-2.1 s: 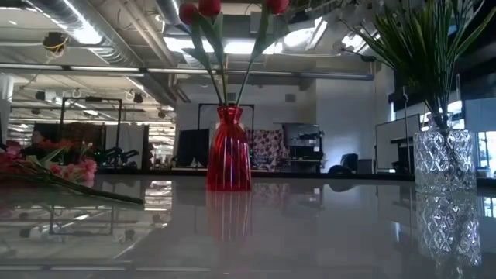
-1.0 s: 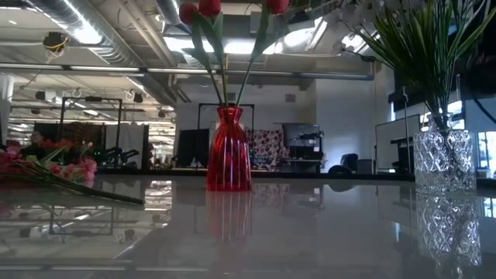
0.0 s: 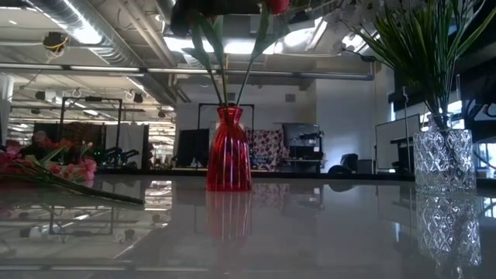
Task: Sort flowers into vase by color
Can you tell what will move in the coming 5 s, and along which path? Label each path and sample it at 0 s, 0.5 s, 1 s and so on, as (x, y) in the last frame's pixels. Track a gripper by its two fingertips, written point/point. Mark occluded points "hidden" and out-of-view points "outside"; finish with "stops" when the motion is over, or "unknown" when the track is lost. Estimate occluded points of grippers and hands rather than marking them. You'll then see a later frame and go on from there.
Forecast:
robot's left gripper: (261, 10)/(268, 1) (267, 12)/(274, 2) (271, 8)/outside (272, 8)/outside (272, 8)/outside (272, 8)/outside (272, 8)/outside (272, 9)/outside (271, 13)/(278, 3) (262, 38)/(270, 30) (264, 38)/(271, 30)

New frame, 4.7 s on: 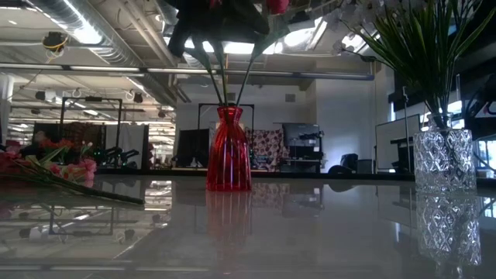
pink flower bouquet: (56, 173) (56, 173) (56, 173) (58, 173) (70, 171) (83, 169) (97, 157) (135, 107) (173, 58) (203, 18) (205, 16)
robot's left gripper: (260, 42)/(268, 34) (255, 20)/(262, 10) (140, 115)/(151, 109) (12, 160)/(33, 162) (44, 189)/(60, 190) (55, 184)/(57, 184) (71, 161)/(71, 161) (136, 146)/(136, 146) (196, 78)/(196, 78) (210, 39)/(210, 39) (212, 39)/(212, 39)
robot's right gripper: outside outside outside/(476, 15) outside outside outside outside/(469, 12) outside/(405, 20) outside/(383, 9) outside/(389, 3) outside

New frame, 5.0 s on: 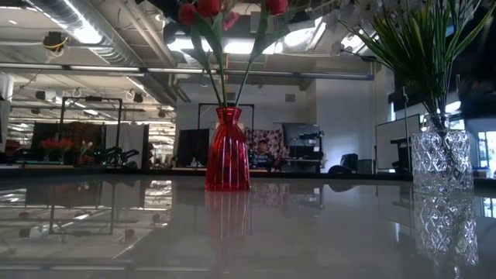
robot's left gripper: (212, 39)/(212, 39) (217, 30)/(217, 30) outside outside outside outside outside outside outside outside outside

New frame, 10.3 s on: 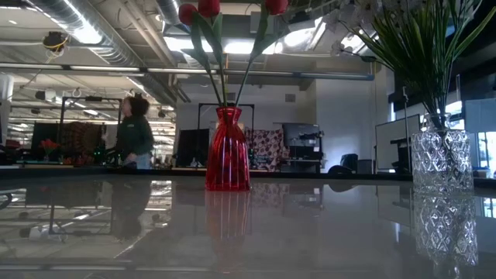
robot's right gripper: outside outside outside outside outside outside outside outside outside/(468, 13) (454, 26)/(449, 32) outside

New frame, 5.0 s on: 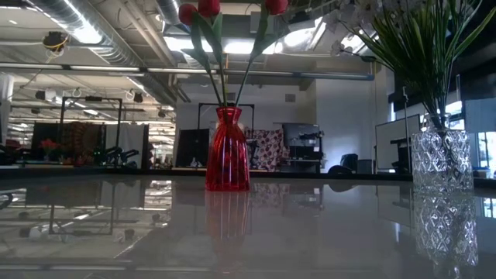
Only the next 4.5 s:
robot's right gripper: outside outside outside outside outside (416, 49)/(416, 49) (407, 93)/(407, 93) (387, 100)/(387, 100) stops

